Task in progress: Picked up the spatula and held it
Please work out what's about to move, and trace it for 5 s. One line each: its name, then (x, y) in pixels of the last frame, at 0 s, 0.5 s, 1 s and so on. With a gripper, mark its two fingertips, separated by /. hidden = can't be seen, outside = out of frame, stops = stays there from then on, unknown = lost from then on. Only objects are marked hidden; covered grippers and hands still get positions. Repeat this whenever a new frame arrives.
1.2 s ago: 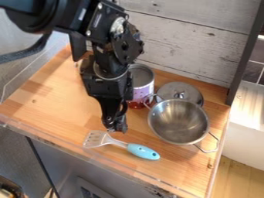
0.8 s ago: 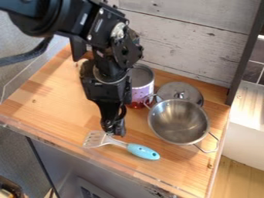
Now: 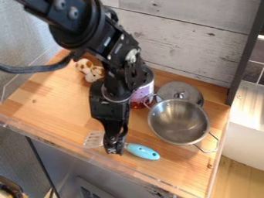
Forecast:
spatula with blue handle: (121, 145) (123, 144) (125, 141) (118, 136) (108, 112) (101, 88) (100, 81) (99, 73) (98, 66) (96, 76) (95, 89)
white and brown plush toy: (92, 71) (92, 71) (92, 71) (92, 71) hidden hidden hidden hidden (85, 73) (79, 83) (77, 88)
black robot gripper: (112, 154)/(120, 152) (124, 156)/(130, 149) (128, 157)/(134, 146) (117, 152)/(126, 143) (107, 124)/(118, 116) (101, 96)/(112, 88) (101, 89)/(112, 81) (100, 81)/(111, 75) (99, 74)/(111, 68) (97, 85)/(108, 78) (95, 98)/(107, 90)

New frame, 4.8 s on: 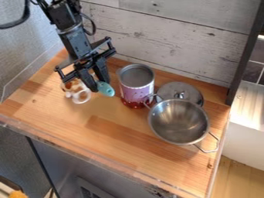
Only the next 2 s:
spatula with blue handle: (95, 82) (95, 96) (92, 97) (88, 89) (82, 80)
white and brown plush toy: (76, 90) (76, 86) (73, 82) (69, 77) (64, 71)
black robot gripper: (95, 91)/(106, 84) (94, 106)/(107, 98) (92, 107)/(104, 98) (87, 99)/(99, 90) (82, 89)/(93, 81)

